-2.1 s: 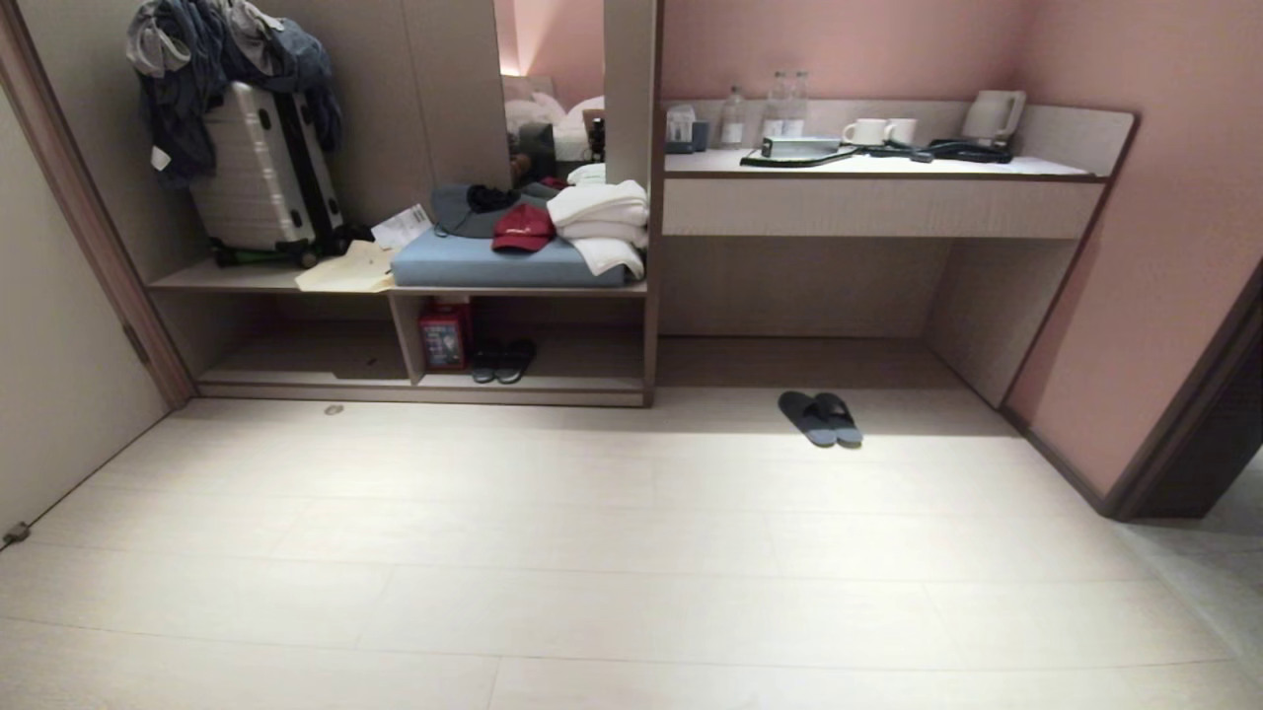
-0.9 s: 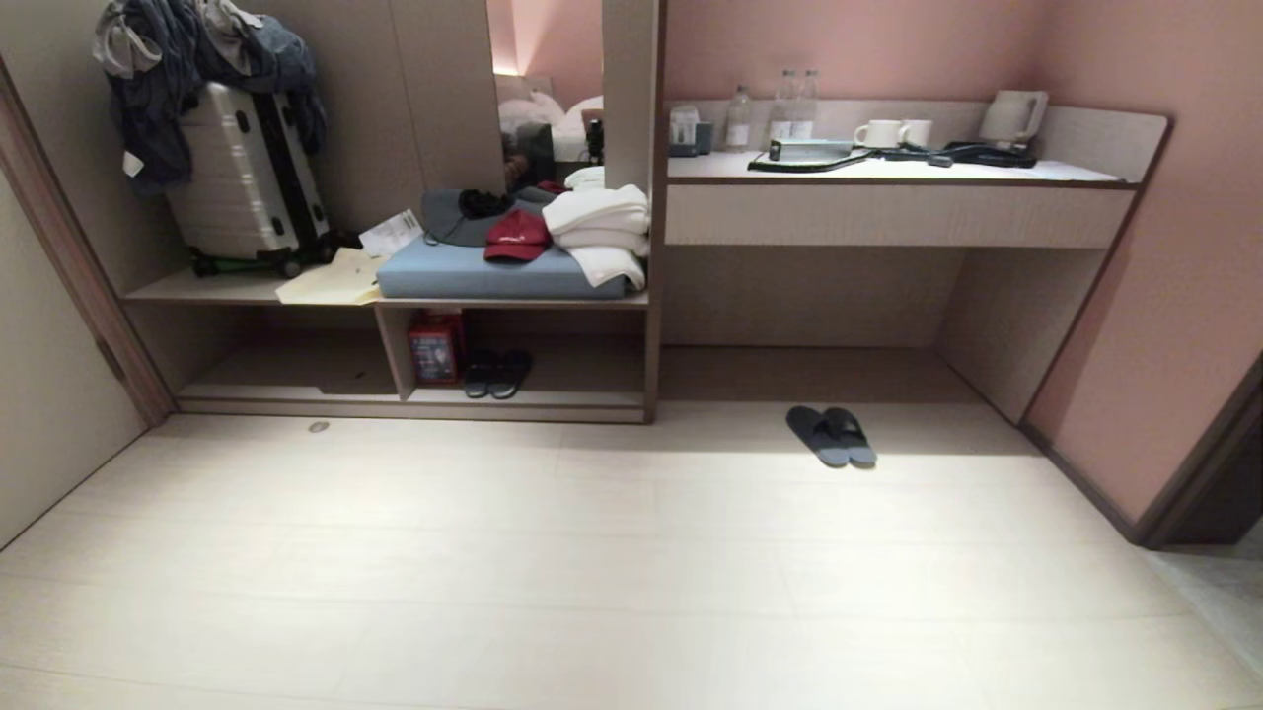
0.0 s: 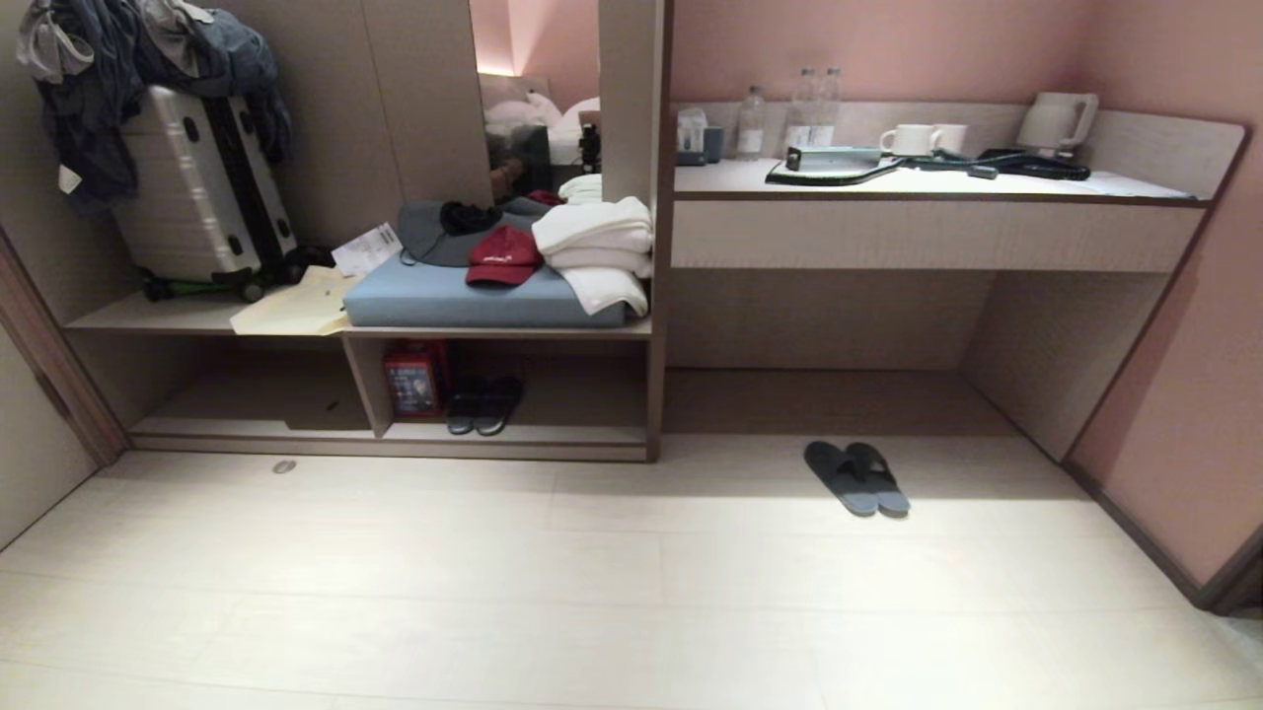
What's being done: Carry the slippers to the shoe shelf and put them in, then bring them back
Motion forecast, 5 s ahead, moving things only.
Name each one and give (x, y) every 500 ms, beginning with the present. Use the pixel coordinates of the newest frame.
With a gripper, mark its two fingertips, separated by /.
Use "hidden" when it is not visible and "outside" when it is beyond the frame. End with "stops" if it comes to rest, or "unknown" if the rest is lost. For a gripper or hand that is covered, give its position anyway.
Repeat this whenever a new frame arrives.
pair of dark gray slippers: (856, 477) (873, 503) (892, 535) (913, 571) (937, 611) (950, 636) (945, 646) (905, 651) (856, 654) (817, 656) (803, 650)

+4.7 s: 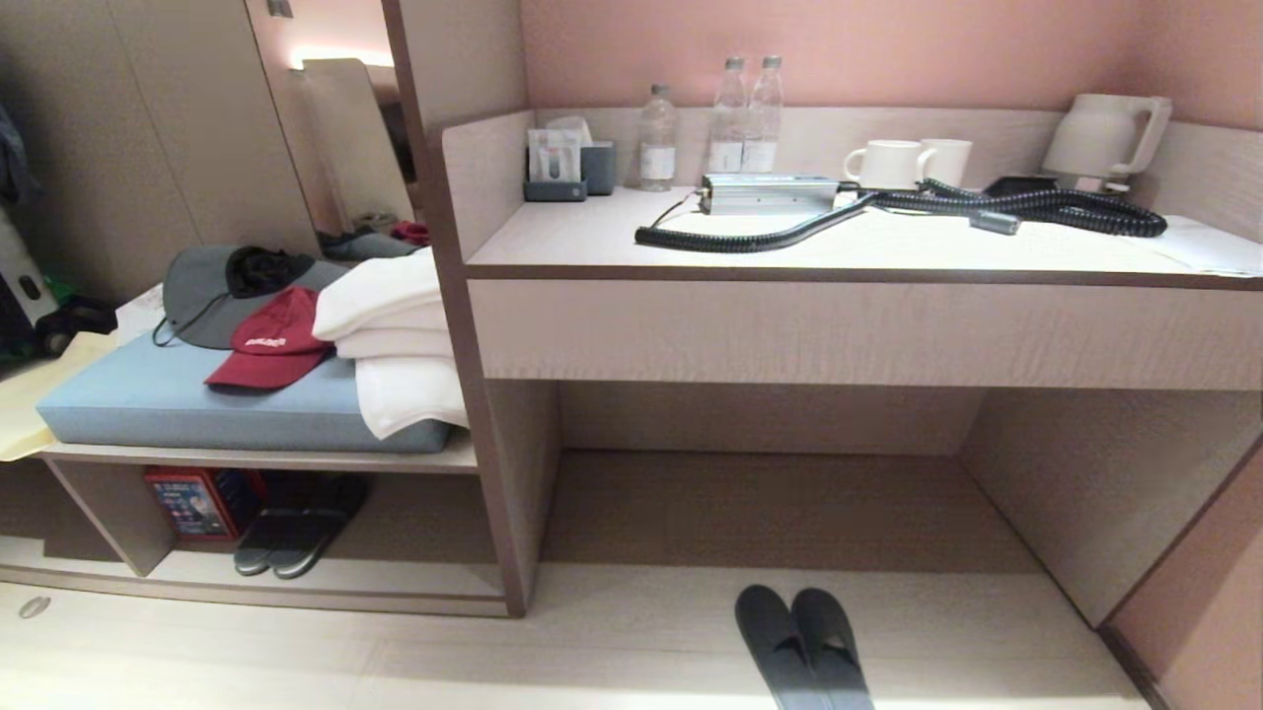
pair of dark gray slippers: (803, 657) (803, 644) (805, 617) (808, 589) (813, 561) (818, 534) (826, 506) (836, 481) (849, 454) (865, 428) (886, 403)

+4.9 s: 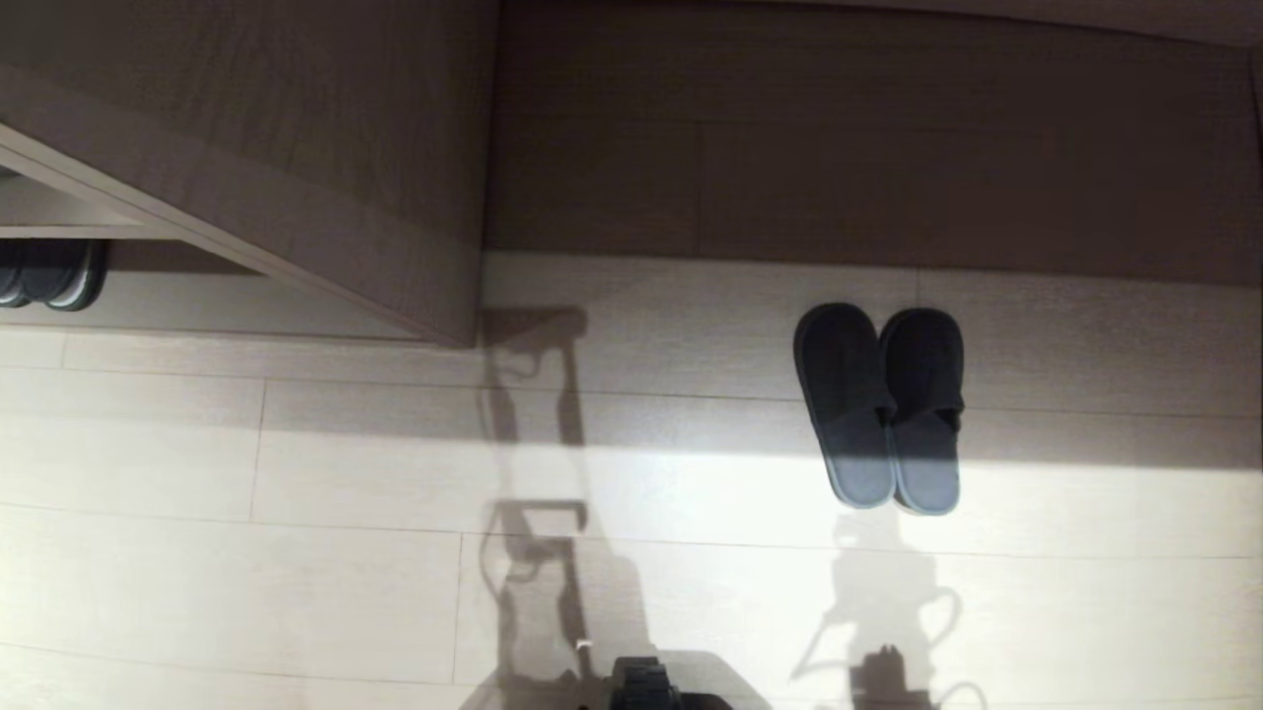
pair of dark gray slippers: (882, 406) (910, 380) (941, 354) (969, 336) (979, 329) stops
robot's right gripper: outside outside outside outside outside (1065, 410)/(1090, 406) (963, 360)/(1038, 349) (952, 346)/(1048, 337) (959, 369)/(1068, 359) (962, 389)/(1074, 378) (937, 355)/(1040, 351)

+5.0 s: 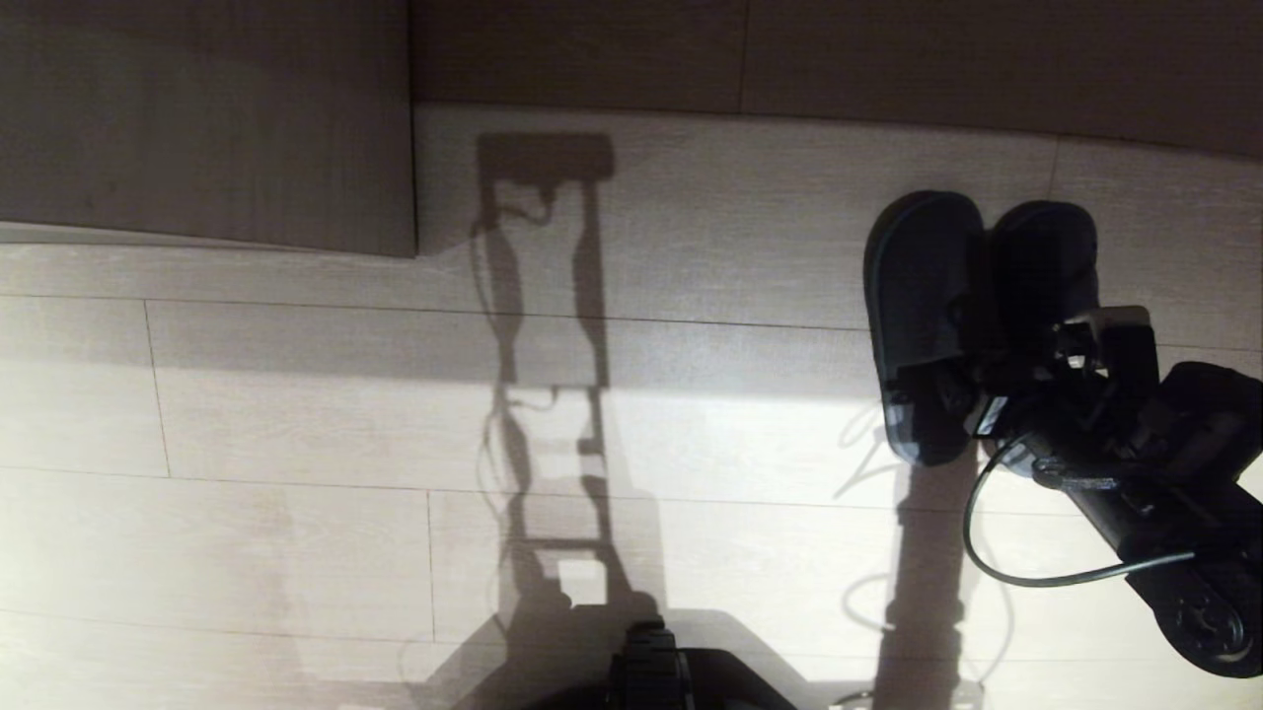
pair of dark gray slippers: (979, 329) (976, 319) (990, 319) (1004, 318) (1098, 332) (1239, 355) hidden (1231, 667) stops
robot's right gripper: (937, 355)/(1040, 351) (922, 316)/(1022, 311) (944, 310)/(997, 307) (976, 304)/(979, 303) (1073, 286)/(1076, 286) outside outside outside outside stops

